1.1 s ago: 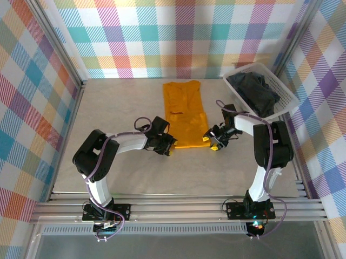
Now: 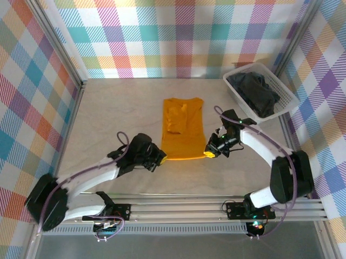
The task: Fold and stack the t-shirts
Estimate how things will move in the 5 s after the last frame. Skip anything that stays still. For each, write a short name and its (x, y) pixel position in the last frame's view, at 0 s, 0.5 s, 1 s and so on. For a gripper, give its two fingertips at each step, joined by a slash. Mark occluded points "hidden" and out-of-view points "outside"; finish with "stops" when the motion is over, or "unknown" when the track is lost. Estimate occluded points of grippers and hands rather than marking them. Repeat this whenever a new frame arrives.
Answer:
orange t-shirt: (183, 130) (181, 128) (179, 127) (179, 125) (179, 124) (169, 116) (128, 100) (115, 93) (110, 90) stops
robot's left gripper: (165, 157)/(166, 156) (161, 142)/(161, 141) (161, 107)/(163, 104) (164, 116)/(168, 107) (186, 146)/(188, 134) (182, 130)/(182, 129) (125, 109)/(125, 109) (116, 101)/(117, 100) (109, 92)/(118, 76) (94, 120)/(113, 108) (101, 143)/(120, 138)
robot's right gripper: (206, 154)/(206, 154) (205, 137)/(205, 137) (198, 106)/(200, 110) (200, 106)/(204, 111) (207, 121)/(211, 128) (212, 125)/(216, 131) (212, 125)/(217, 132) (212, 123)/(216, 130) (212, 102)/(220, 114) (225, 98)/(239, 109) (236, 130)/(255, 134)

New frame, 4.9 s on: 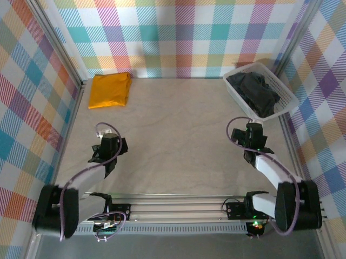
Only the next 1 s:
robot's left gripper: (100, 146)/(119, 141) (105, 134)/(123, 130) (106, 131)/(124, 128)
robot's right gripper: (237, 132)/(256, 136) (232, 127)/(250, 129) (230, 125)/(248, 126)

